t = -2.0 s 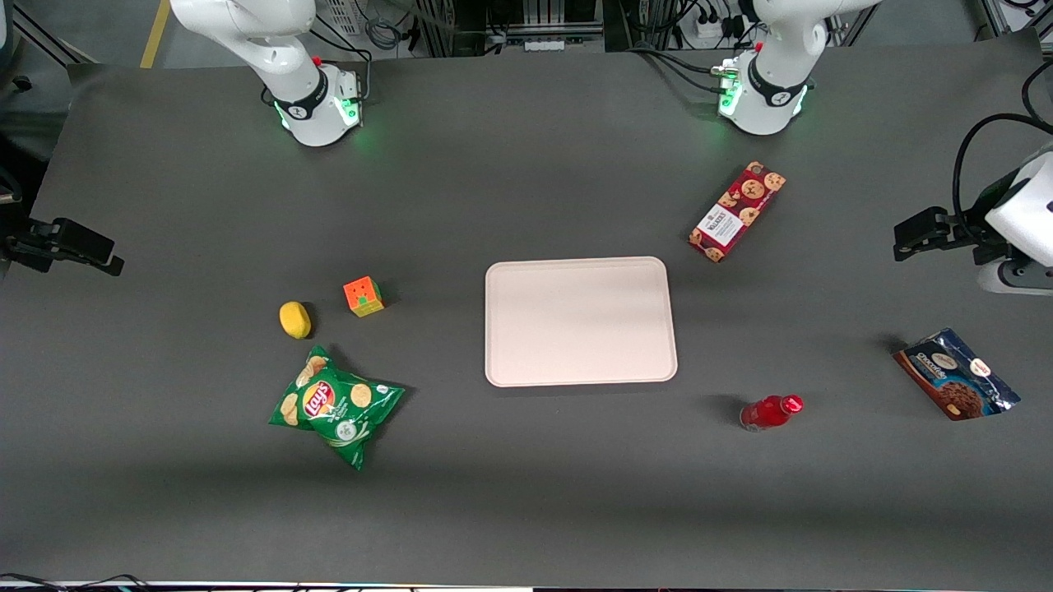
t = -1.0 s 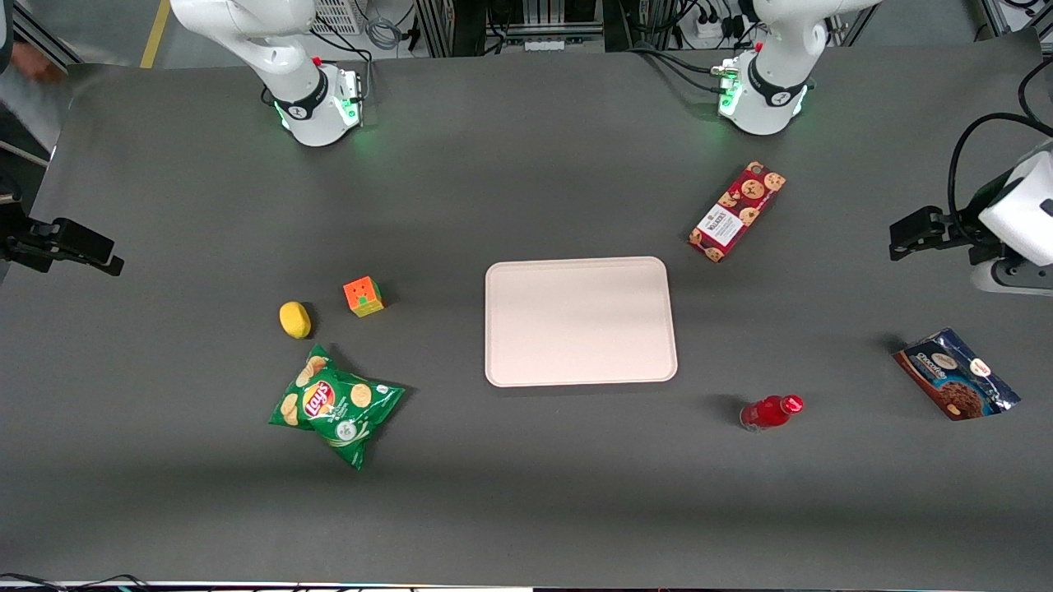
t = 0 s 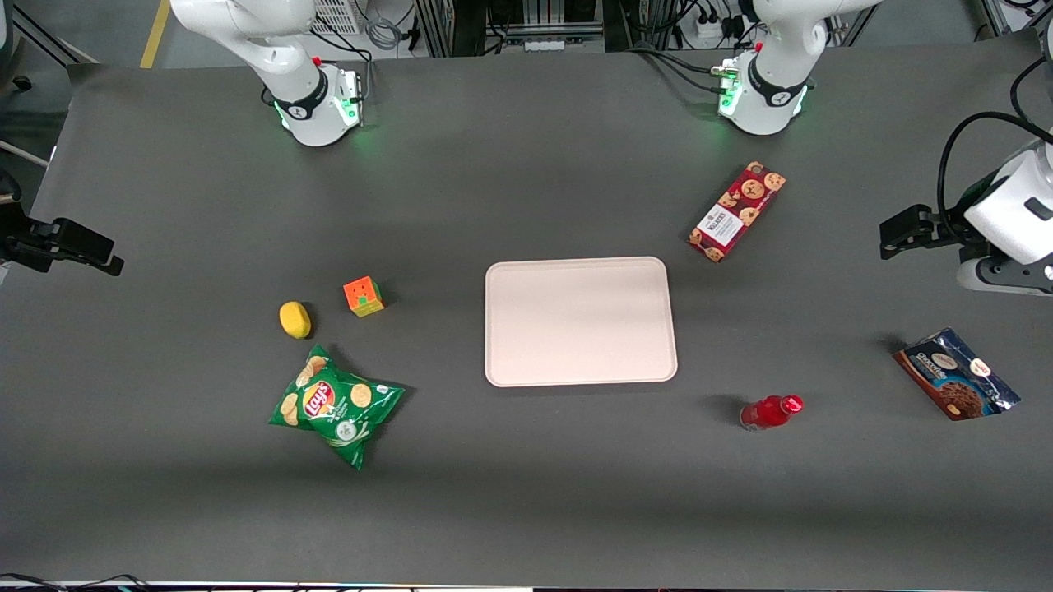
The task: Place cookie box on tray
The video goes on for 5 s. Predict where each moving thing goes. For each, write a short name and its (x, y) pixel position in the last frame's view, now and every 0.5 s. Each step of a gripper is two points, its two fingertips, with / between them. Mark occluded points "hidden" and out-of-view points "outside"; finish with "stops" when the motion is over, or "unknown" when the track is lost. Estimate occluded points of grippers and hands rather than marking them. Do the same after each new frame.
blue cookie box: (958, 373) (958, 373) (958, 373) (958, 373) (958, 373) (958, 373) (958, 373) (958, 373) (959, 374) (974, 376) (1038, 340)
right gripper: (882, 227)/(882, 255) (908, 242)/(911, 264) (950, 273)/(961, 285) (962, 299)/(980, 314) (948, 327)/(963, 343) (935, 352)/(951, 368) (935, 359)/(953, 375) (940, 362)/(958, 378) (943, 362)/(959, 379) (958, 365)/(971, 383) outside

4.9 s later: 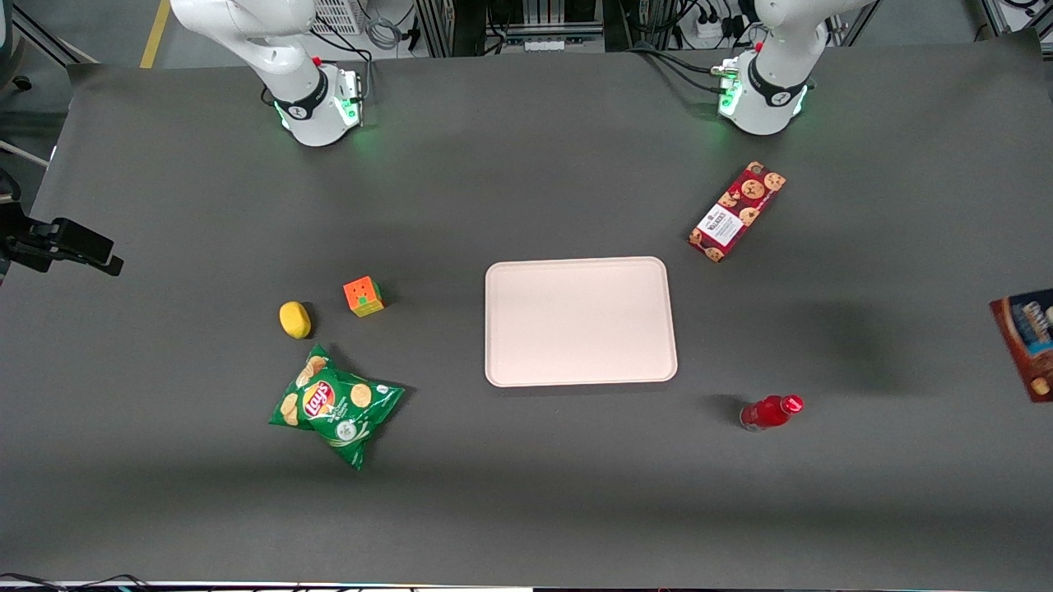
blue cookie box: (1040, 344) (1022, 310) (879, 274) (746, 245) (676, 247) (659, 277) (662, 301) (668, 312) (658, 307) (648, 307) (648, 306)
right gripper: outside outside (806, 235)/(814, 258) (735, 227)/(761, 240) (656, 231)/(694, 237) (641, 264)/(677, 269) (645, 292)/(679, 297) (650, 305)/(685, 310) (642, 304)/(675, 307) (631, 306)/(665, 307) (624, 304)/(670, 308)

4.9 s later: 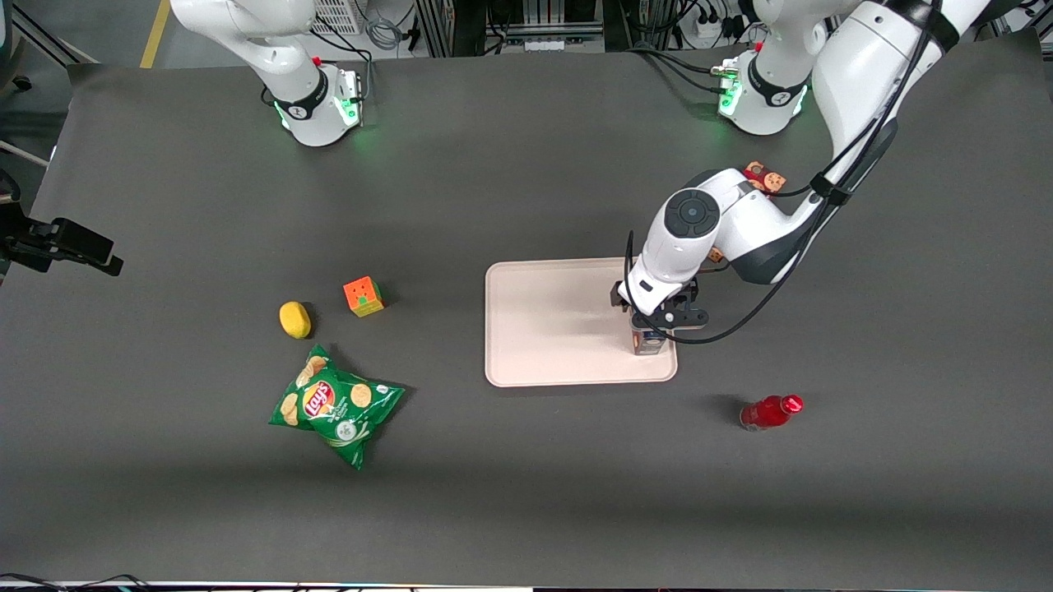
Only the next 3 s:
right gripper: (624, 304)/(670, 307) (624, 306)/(671, 309) (669, 289)/(705, 299) (781, 269)/(793, 290) (851, 250)/(857, 274) (858, 240)/(865, 266) (852, 238)/(859, 265)

